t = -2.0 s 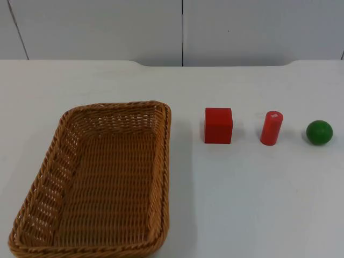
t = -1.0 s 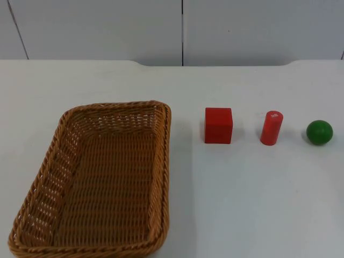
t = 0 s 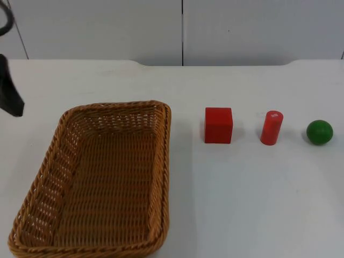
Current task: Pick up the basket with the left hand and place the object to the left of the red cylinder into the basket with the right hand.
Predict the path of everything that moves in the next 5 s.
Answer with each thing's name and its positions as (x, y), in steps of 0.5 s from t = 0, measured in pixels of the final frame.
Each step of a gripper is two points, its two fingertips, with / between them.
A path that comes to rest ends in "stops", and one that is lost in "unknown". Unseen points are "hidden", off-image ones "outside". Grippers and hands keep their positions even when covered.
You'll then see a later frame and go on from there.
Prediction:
brown wicker basket: (97, 177) (97, 177) (99, 177) (92, 165) (68, 138) (41, 148) (42, 146) stops
red cube: (218, 125) (218, 125) (218, 125) (218, 125) (218, 125) (218, 125) (218, 125) (218, 125) (219, 120) (222, 93) (235, 26)
left black gripper: (20, 115)/(0, 120) (70, 154)/(18, 158) (74, 180)/(48, 177) (61, 165)/(45, 160) (27, 131)/(13, 127) (0, 137)/(0, 134) (0, 135)/(0, 132) stops
right black gripper: outside outside outside outside outside outside outside outside (199, 121)/(251, 107) (206, 105)/(243, 94) (220, 42)/(254, 30)

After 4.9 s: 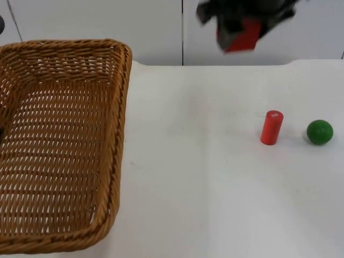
brown wicker basket: (42, 145) (42, 145) (42, 146) (42, 146) (47, 148) (69, 143) (92, 138) (121, 138) (147, 159) (151, 164) (151, 164)
red cube: (239, 33) (219, 0) (87, 5) (78, 85) (85, 95) (109, 102) (132, 110) (158, 121) (178, 143) (181, 149) (181, 149)
left black gripper: (0, 134)/(0, 131) (0, 134)/(0, 131) (0, 134)/(0, 131) (0, 135)/(0, 132) (5, 137)/(4, 133) (31, 134)/(24, 132) (56, 132)/(43, 130) (88, 137)/(71, 135) (116, 159)/(100, 157) (122, 144)/(78, 156) (74, 67)/(18, 87)
right black gripper: (224, 50)/(258, 38) (206, 8)/(239, 0) (74, 27)/(112, 9) (65, 99)/(106, 74) (60, 71)/(119, 39) outside outside outside outside outside outside

